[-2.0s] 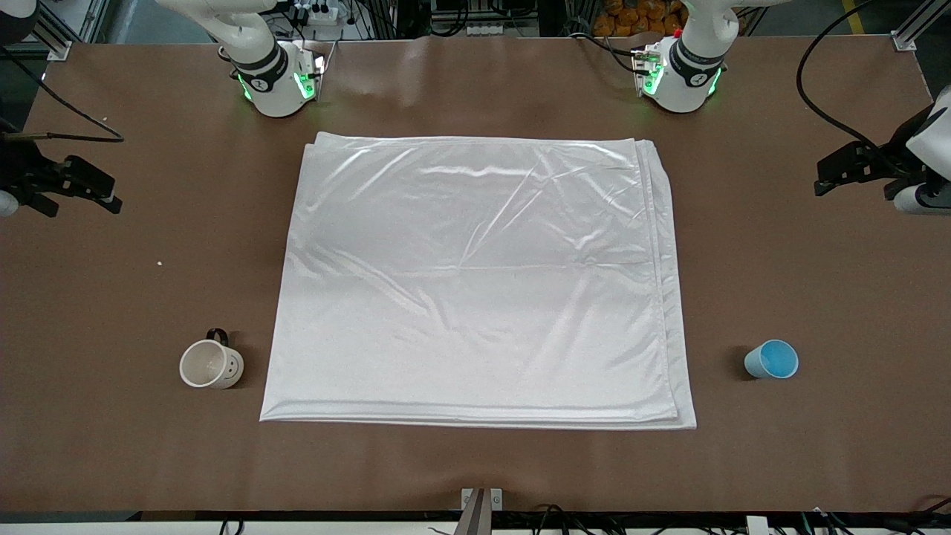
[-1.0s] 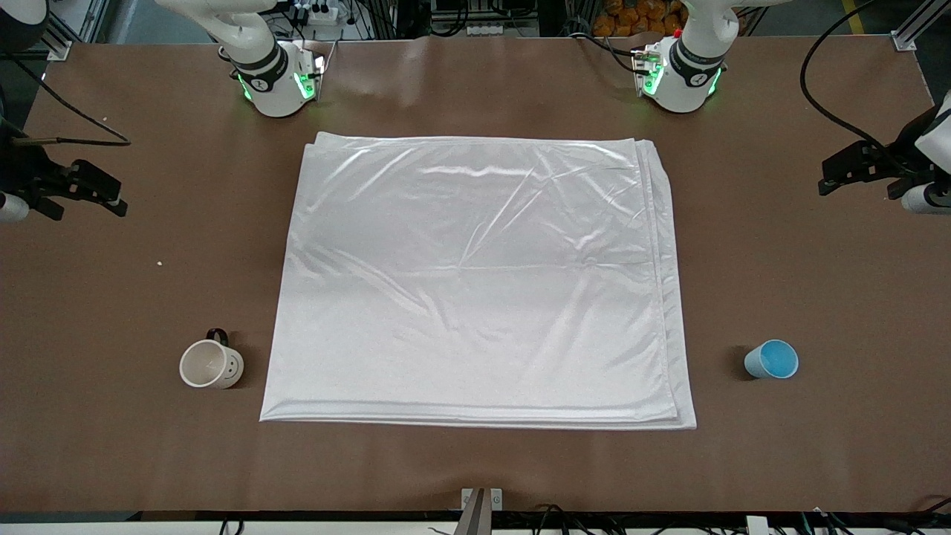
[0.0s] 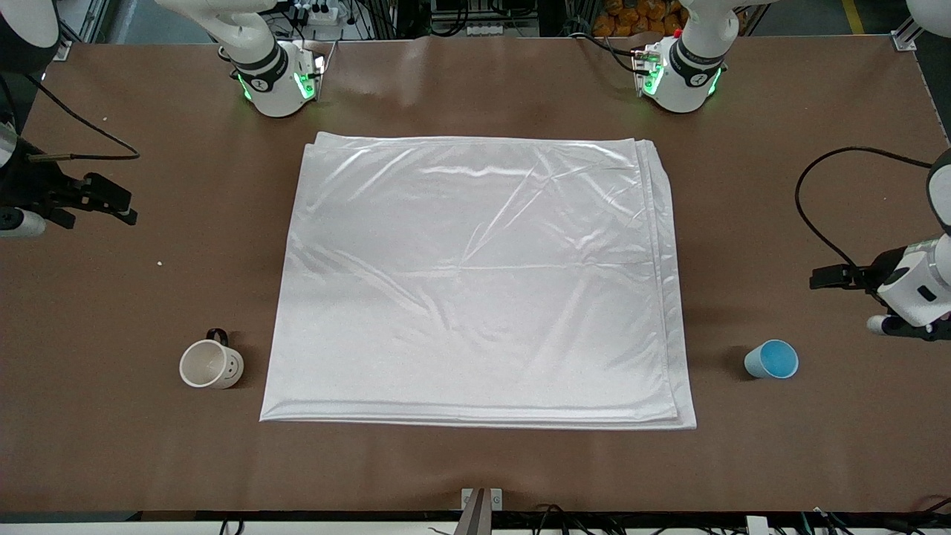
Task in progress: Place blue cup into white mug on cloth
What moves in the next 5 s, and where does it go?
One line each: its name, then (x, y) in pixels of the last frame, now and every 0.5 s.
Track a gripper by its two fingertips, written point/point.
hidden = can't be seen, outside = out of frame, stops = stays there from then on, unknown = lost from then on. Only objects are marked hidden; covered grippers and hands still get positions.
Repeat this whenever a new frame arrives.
white mug: (211, 363) (211, 363) (211, 363) (211, 363) (211, 363) (211, 363) (212, 364) (215, 368) (264, 358) (368, 324) (451, 290)
blue cup: (771, 360) (771, 360) (771, 360) (771, 360) (771, 360) (778, 361) (784, 359) (783, 351) (767, 347) (729, 343) (674, 336)
left gripper: (132, 224)/(137, 214) (145, 242)/(149, 231) (174, 271)/(176, 260) (206, 298)/(208, 287) (221, 333)/(224, 317) (225, 344)/(229, 329) (225, 348)/(230, 333) (227, 351)/(231, 335) (275, 337)/(281, 321) (380, 303)/(387, 287) (463, 274)/(469, 258)
right gripper: (811, 288)/(810, 278) (792, 326)/(790, 315) (781, 349)/(778, 337) (774, 360)/(771, 346) (780, 362)/(777, 349) (786, 363)/(784, 350) (793, 361)/(790, 349) (794, 354)/(791, 342) (779, 350)/(776, 338) (741, 345)/(737, 334) (683, 339)/(679, 328)

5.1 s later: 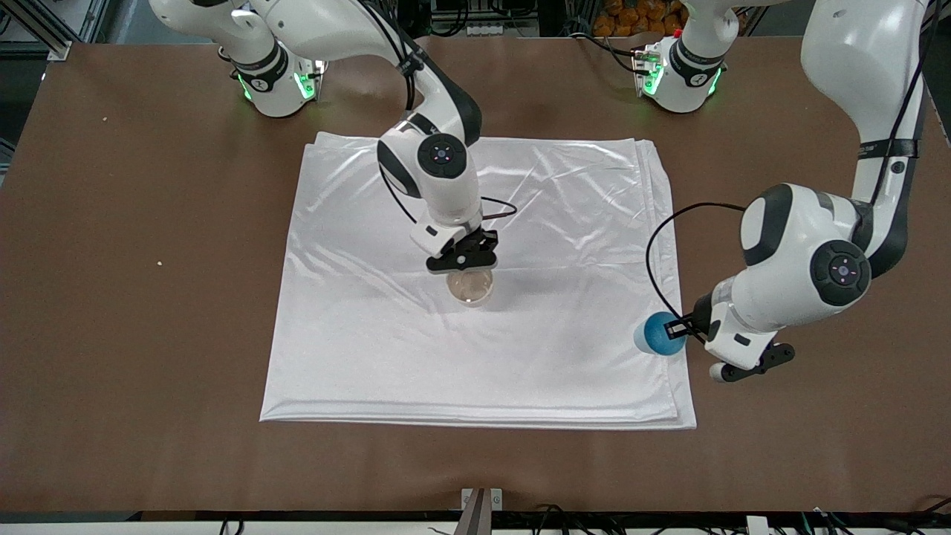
white mug: (470, 282) (495, 273) (504, 279) (507, 282) stops
blue cup: (661, 334) (614, 321) (583, 309) (560, 299) (523, 277) (510, 271) (509, 277) stops
left gripper: (481, 267)/(487, 251) (505, 262)/(511, 245) (510, 257)/(519, 244) (505, 251)/(520, 241) (470, 214)/(485, 205) (366, 210)/(376, 193) (264, 230)/(273, 212) (196, 243)/(203, 228) (154, 245)/(159, 233) (149, 244)/(153, 232) (147, 239)/(152, 227)
right gripper: (670, 337)/(666, 327) (617, 324)/(612, 314) (584, 312)/(580, 302) (560, 302)/(556, 291) (523, 280)/(519, 269) (503, 271)/(498, 260) (498, 274)/(495, 262) (504, 290)/(501, 278) (549, 323)/(545, 312) (655, 353)/(649, 341) (760, 350)/(755, 338)

